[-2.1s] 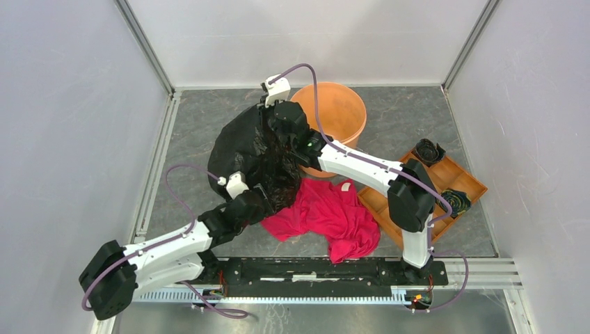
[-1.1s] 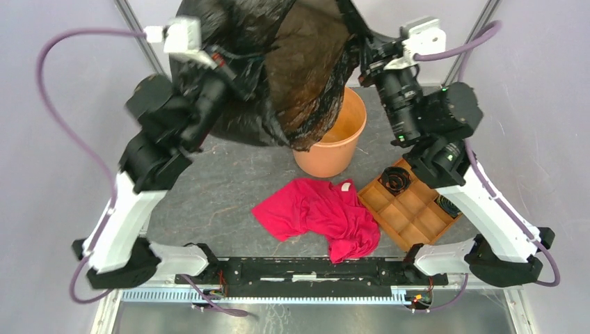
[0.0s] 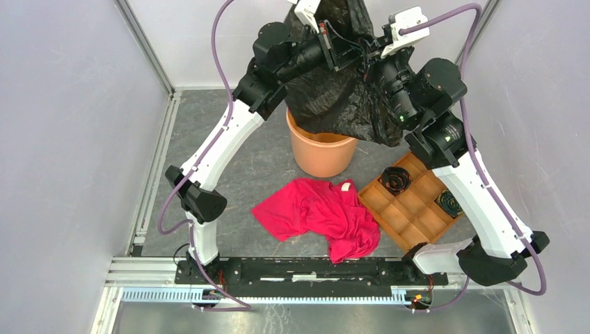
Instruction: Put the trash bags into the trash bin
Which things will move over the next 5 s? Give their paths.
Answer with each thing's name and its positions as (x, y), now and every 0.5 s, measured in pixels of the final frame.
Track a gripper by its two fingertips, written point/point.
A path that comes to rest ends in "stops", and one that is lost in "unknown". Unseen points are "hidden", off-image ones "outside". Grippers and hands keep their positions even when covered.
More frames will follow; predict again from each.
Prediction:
black trash bag: (340, 76) (355, 76) (352, 75) (343, 70) (331, 74) (332, 95) (350, 96) (344, 99) (344, 99) (344, 97) (338, 100)
robot's left gripper: (367, 49)/(367, 49) (349, 58)/(349, 58) (345, 51)/(345, 51) (344, 53)/(344, 53) (266, 42)/(288, 39) (262, 43)/(278, 38) (326, 100)/(333, 99) (306, 100)/(325, 100) (323, 119)/(334, 135) (321, 124)/(329, 126) (328, 115)/(339, 119)
robot's right gripper: (362, 35)/(362, 35) (348, 53)/(349, 53) (330, 65)/(350, 51) (329, 61)/(332, 59) (334, 44)/(334, 44) (354, 84)/(354, 84) (360, 75)/(360, 75) (343, 77)/(343, 77) (345, 76)/(345, 76) (341, 78)/(341, 78) (330, 80)/(330, 80)

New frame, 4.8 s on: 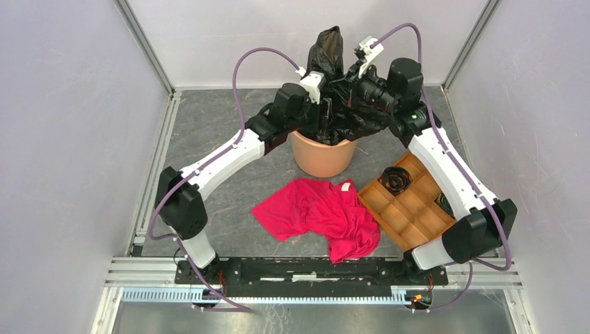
black trash bag: (337, 100) (340, 100) (332, 104) (325, 109) (326, 105) (326, 106) (325, 105) (325, 107) (325, 108) (323, 112) (323, 113)
robot's left gripper: (321, 118)/(336, 123) (335, 120)/(347, 124) (301, 115)/(323, 124) (271, 117)/(296, 121) (282, 110)/(291, 102) (302, 97)/(310, 90) (303, 99)/(303, 99) (299, 110)/(299, 110) (292, 120)/(292, 120) (277, 139)/(289, 139) (255, 90)/(281, 91)
robot's right gripper: (331, 82)/(331, 82) (332, 84)/(332, 84) (322, 86)/(322, 86) (303, 108)/(303, 108) (314, 102)/(314, 102) (312, 105)/(312, 105) (311, 111)/(334, 96) (329, 98)/(356, 81) (353, 79)/(353, 79) (338, 71)/(338, 71) (334, 74)/(334, 74)

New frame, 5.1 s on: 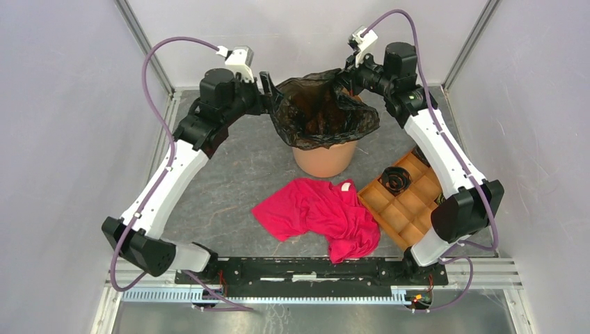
robot's left gripper: (263, 94)/(283, 95) (288, 98)/(288, 98) (293, 100)/(293, 100) (296, 98)/(296, 98) (294, 94)/(294, 94) (290, 92)/(290, 92) (289, 102)/(289, 102) (285, 115)/(285, 115) (284, 126)/(284, 125) stops
robot's right gripper: (334, 76)/(334, 76) (341, 77)/(341, 77) (346, 92)/(346, 92) (338, 97)/(351, 90) (344, 81)/(344, 81) (346, 85)/(346, 85) (348, 89)/(348, 89) (356, 87)/(370, 87) (349, 79)/(368, 69) (307, 108)/(317, 101) (310, 111)/(310, 111)

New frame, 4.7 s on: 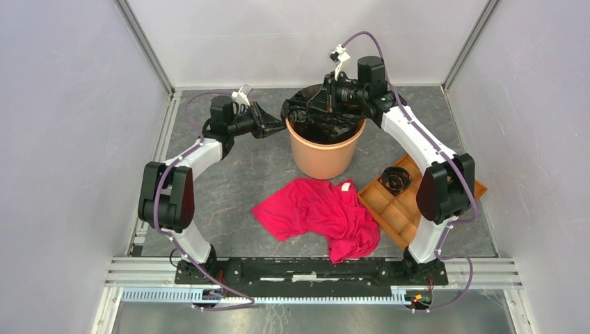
robot's right gripper: (308, 104)/(309, 103) (314, 124)/(314, 124) (327, 150)/(327, 150) (342, 163)/(348, 159) (359, 155)/(382, 147) (371, 115)/(385, 111) (369, 117)/(374, 117) (376, 126)/(376, 126) (382, 124)/(392, 124) (359, 90)/(375, 84) (341, 94)/(346, 92)

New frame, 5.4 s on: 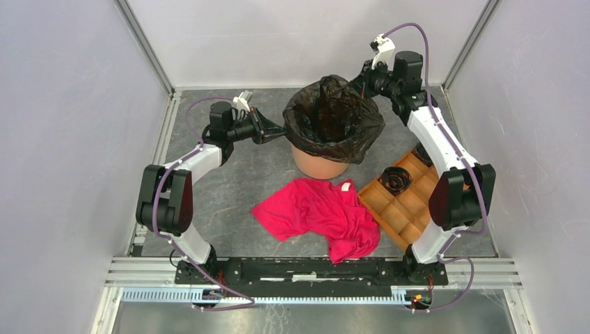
black trash bag: (334, 121) (333, 123) (331, 124) (330, 125) (330, 126) (330, 126) (328, 127) (326, 127) stops
robot's left gripper: (287, 131)/(287, 131) (287, 131)/(287, 131) (286, 135)/(286, 135) (285, 138)/(285, 138) (291, 155)/(291, 155) (289, 154)/(289, 154) (288, 155)/(288, 155) (289, 154)/(289, 154) (289, 153)/(289, 153) (289, 153)/(289, 153) (270, 140)/(278, 136)
robot's right gripper: (350, 84)/(350, 84) (356, 88)/(356, 88) (349, 107)/(349, 107) (349, 107)/(349, 107) (349, 113)/(350, 113) (379, 106)/(400, 104) (352, 162)/(373, 151) (336, 164)/(355, 155) (345, 169)/(346, 168) (343, 178)/(356, 173) (363, 153)/(390, 144)

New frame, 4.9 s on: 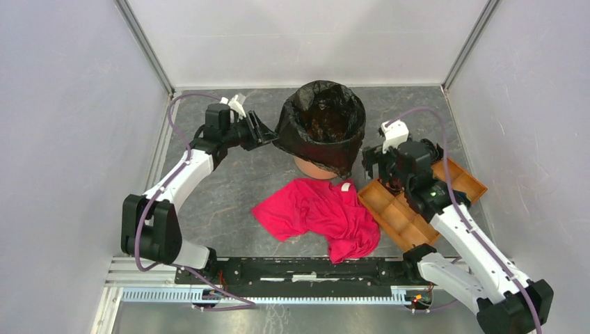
black trash bag: (322, 127) (322, 129) (322, 129) (319, 129) (314, 130) (315, 129) (315, 129) (356, 108) (404, 92) (425, 92) (425, 92)
orange trash bin: (324, 131) (324, 131) (324, 131) (321, 131) (316, 131) (316, 130) (316, 130) (358, 110) (406, 94) (427, 94) (427, 94)
robot's left gripper: (271, 140)/(278, 137) (257, 146)/(269, 139) (254, 142)/(263, 134) (260, 145)/(266, 135) (260, 145)/(266, 135) (260, 145)/(267, 135) (260, 145)/(267, 135) (261, 146)/(267, 135) (262, 148)/(268, 137) (262, 149)/(268, 138) (275, 147)/(285, 140)
robot's right gripper: (363, 161)/(388, 152) (333, 97)/(345, 90) (336, 110)/(339, 108) (332, 110)/(340, 106) (287, 117)/(296, 113) (309, 129)/(328, 119) (319, 130)/(340, 119) (361, 108)/(384, 102) (417, 89)/(442, 88) (416, 79)/(442, 79) (390, 84)/(420, 84)

